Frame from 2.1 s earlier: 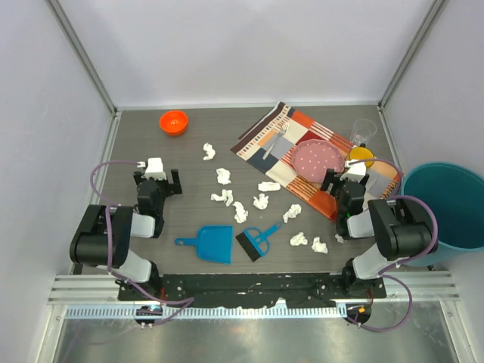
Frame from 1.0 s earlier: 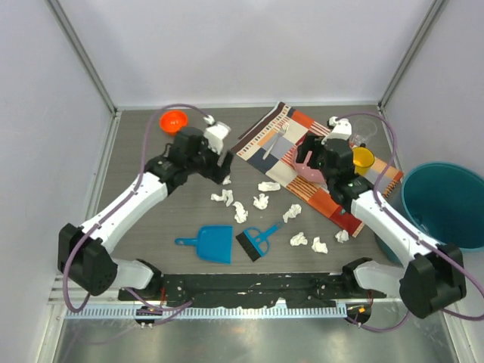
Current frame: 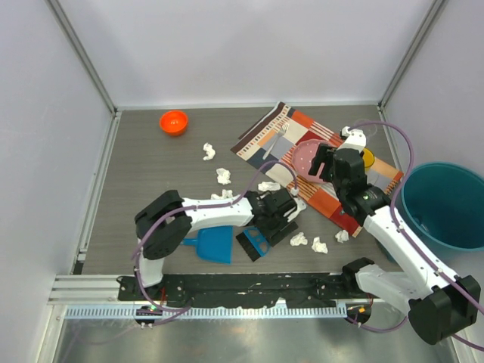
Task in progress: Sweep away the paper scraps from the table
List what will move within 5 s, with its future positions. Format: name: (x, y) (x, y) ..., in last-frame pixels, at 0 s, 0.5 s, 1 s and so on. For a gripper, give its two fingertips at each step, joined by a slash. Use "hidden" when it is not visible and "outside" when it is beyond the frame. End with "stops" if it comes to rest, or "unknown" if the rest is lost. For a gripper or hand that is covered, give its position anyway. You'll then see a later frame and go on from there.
blue hand brush: (257, 240) (256, 240) (254, 235) (252, 220) (252, 214) (253, 212) (256, 209) (267, 197) (271, 190) (274, 188) (269, 185)
robot's left gripper: (265, 228)/(276, 243) (270, 234)/(271, 235) (271, 219)/(272, 220) (269, 208)/(270, 209) (269, 204)/(270, 205) (271, 203)/(271, 204) (265, 193)/(277, 211) (211, 182)/(223, 206) (175, 233)/(176, 260) (187, 235)/(188, 258) (186, 248)/(186, 252)
robot's right gripper: (314, 161)/(337, 164) (316, 161)/(339, 165) (302, 165)/(326, 170) (287, 185)/(301, 192) (278, 189)/(284, 194) (272, 192)/(275, 194) (274, 193)/(275, 194) (280, 174)/(282, 174) (283, 174)/(284, 174) stops

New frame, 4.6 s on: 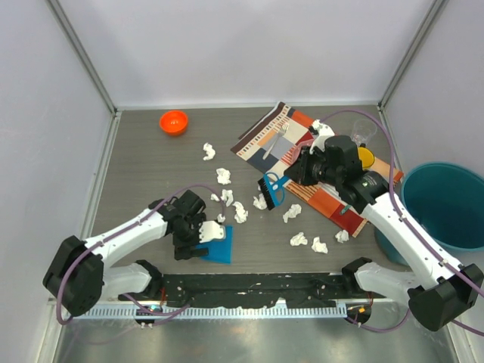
blue hand brush: (274, 188) (267, 184) (254, 173) (239, 169) (226, 173) (215, 184) (218, 182) (227, 193) (215, 234) (219, 223) (226, 204)
blue dustpan: (210, 244) (205, 239) (196, 229) (193, 218) (194, 210) (194, 204) (197, 204) (194, 205) (187, 209) (188, 210) (190, 212)
white paper scrap: (223, 176) (223, 176) (223, 176) (220, 178) (215, 184) (206, 198) (202, 197) (201, 200) (194, 204) stops
white paper scrap: (222, 197) (222, 197) (222, 197) (222, 197) (221, 199) (213, 208) (211, 211) (208, 214) (201, 216) (202, 213) (208, 209)
robot's left gripper: (187, 235)/(188, 258) (184, 250)/(184, 251) (168, 239)/(169, 240) (167, 229)/(168, 230) (172, 221)/(173, 222) (172, 215)/(173, 216) (176, 215)/(177, 216) (171, 216)/(172, 218) (164, 220)/(165, 222) (166, 221)/(166, 223) (166, 224)/(167, 226)
robot's right gripper: (286, 173)/(288, 172) (285, 172)/(287, 172) (258, 158)/(260, 157) (235, 157)/(236, 155) (228, 163)/(229, 162) (216, 172)/(217, 171) (222, 167)/(223, 167) (235, 178)/(236, 177) (213, 220)/(215, 219) (222, 205)/(223, 204) (234, 190)/(235, 190)

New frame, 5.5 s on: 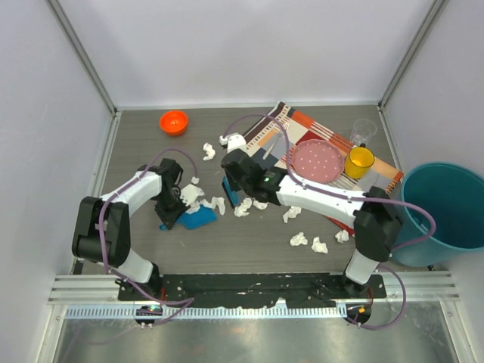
blue hand brush: (231, 188) (236, 183) (245, 173) (254, 174) (263, 182) (249, 202) (246, 218) (251, 223) (255, 227) (253, 237) (254, 237)
blue dustpan: (193, 215) (196, 208) (200, 200) (201, 184) (200, 164) (200, 158) (200, 162) (200, 165) stops
white paper scrap: (194, 206) (194, 202) (194, 196) (194, 183) (193, 165) (192, 160) (192, 163) (192, 166) stops
white paper scrap: (215, 204) (214, 196) (214, 186) (214, 170) (213, 151) (213, 145) (213, 148) (213, 152) stops
white paper scrap: (243, 208) (243, 208) (243, 208) (243, 208) (243, 208) (243, 208) (243, 208) (241, 211) (234, 221) (227, 234) (226, 234)
robot's left gripper: (169, 226)/(170, 228) (176, 223)/(177, 224) (179, 214)/(180, 215) (179, 210)/(181, 212) (179, 186)/(181, 188) (179, 181)/(180, 182) (178, 185)/(180, 186) (178, 188)/(180, 190) stops
robot's right gripper: (231, 177)/(233, 177) (212, 184)/(214, 183) (250, 156)/(252, 156) (259, 157)/(261, 157) (271, 168)/(272, 167) (257, 185)/(259, 185) (253, 204)/(255, 203) (260, 199)/(262, 199) (263, 209)/(264, 209) (262, 217)/(269, 216) (284, 170)/(310, 166)

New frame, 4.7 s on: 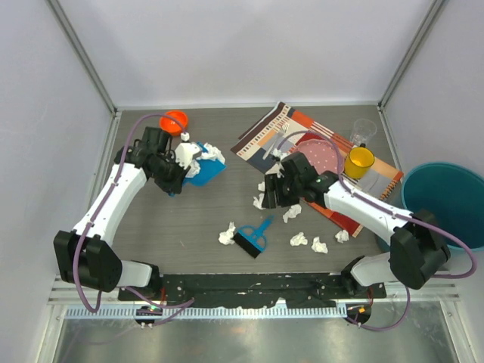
blue dustpan: (200, 167) (200, 167) (200, 167) (199, 167) (199, 166) (197, 166) (177, 161) (149, 157) (138, 143) (134, 130) (141, 115)
teal bin: (436, 214) (436, 214) (436, 214) (438, 210) (445, 190) (441, 138) (299, 128) (218, 145) (197, 159) stops
white paper scrap: (192, 169) (193, 169) (192, 169) (191, 168) (191, 168) (190, 167) (170, 164) (144, 160) (133, 146) (127, 133) (133, 119)
white paper scrap: (213, 154) (213, 154) (213, 154) (212, 153) (212, 153) (211, 153) (188, 146) (155, 140) (146, 126) (141, 113) (150, 99)
robot's left gripper: (179, 190)/(180, 191) (178, 190)/(180, 191) (178, 188)/(180, 189) (177, 189)/(178, 191) (177, 189)/(179, 191) (176, 189)/(177, 190) (162, 186)/(163, 187) (135, 182)/(137, 183) (126, 171)/(128, 171) (119, 156)/(121, 157) (114, 140)/(116, 140)
robot's right gripper: (263, 206)/(277, 203) (324, 144)/(356, 144) (399, 158)/(431, 166) (401, 184)/(412, 187) (409, 173)/(411, 174) (404, 115)/(407, 116) (247, 135)/(249, 133) (203, 172)/(203, 170) (191, 187)/(191, 185) (184, 193)/(186, 171) (174, 176)/(183, 148)

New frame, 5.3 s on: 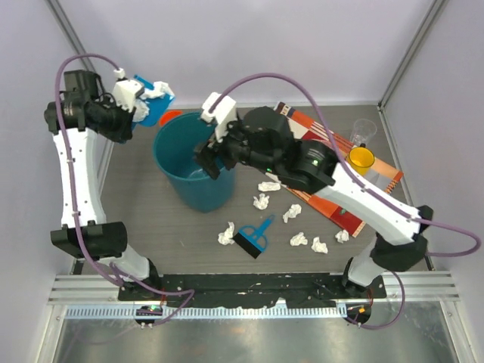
blue hand brush: (254, 237) (254, 237) (254, 237) (254, 237) (254, 237) (254, 237) (255, 237) (259, 235) (264, 232) (297, 196) (324, 169)
blue dustpan: (148, 105) (183, 125) (168, 138) (155, 112) (146, 106) (150, 116) (148, 117) (136, 121) (125, 125) (195, 159) (248, 215)
white paper scrap: (140, 111) (184, 137) hidden hidden hidden hidden hidden hidden hidden hidden hidden
white paper scrap: (158, 91) (210, 127) hidden hidden hidden hidden hidden hidden hidden hidden hidden
robot's left gripper: (130, 134)/(132, 135) (154, 141)/(155, 144) (137, 147)/(138, 149) (132, 123)/(134, 125) (120, 144)/(122, 145) (127, 143)/(129, 145) (129, 144)/(131, 145) (125, 147)/(127, 148) (104, 159)/(107, 161) (179, 171)/(181, 174) (220, 237)/(220, 239)
robot's right gripper: (195, 157)/(214, 131) (244, 156)/(270, 143) (245, 154)/(272, 141) (262, 167)/(289, 167) (266, 211)/(286, 219) (262, 216)/(278, 229) (265, 220)/(277, 230) (272, 221)/(276, 224) (276, 209)/(280, 212) (295, 168)/(301, 169) (346, 130)/(352, 133)

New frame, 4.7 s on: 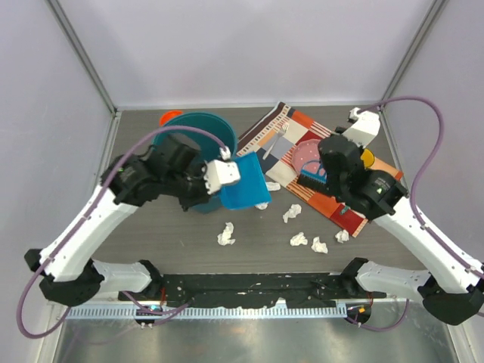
blue hand brush: (316, 174) (332, 165) (334, 163) (325, 163) (304, 161) (286, 162) (274, 169) (264, 186) (261, 194) (260, 196) (282, 178)
blue dustpan: (239, 183) (257, 246) (260, 256) stops
robot's left gripper: (209, 198)/(209, 201) (229, 250)/(229, 252) (233, 251)/(234, 259) (244, 230)/(245, 257) (262, 163)/(275, 189) (275, 158)/(286, 170) (278, 169)/(279, 171) (266, 189)/(266, 191) (260, 196)/(260, 198) (260, 199)/(259, 201) (249, 172)/(256, 200)
robot's right gripper: (332, 143)/(338, 145) (354, 129)/(360, 131) (352, 130)/(359, 132) (340, 129)/(346, 131) (314, 127)/(320, 129) (294, 128)/(299, 130) (273, 138)/(298, 133) (273, 168)/(285, 148) (266, 182)/(270, 173) (272, 183)/(272, 182) (285, 172)/(286, 171)

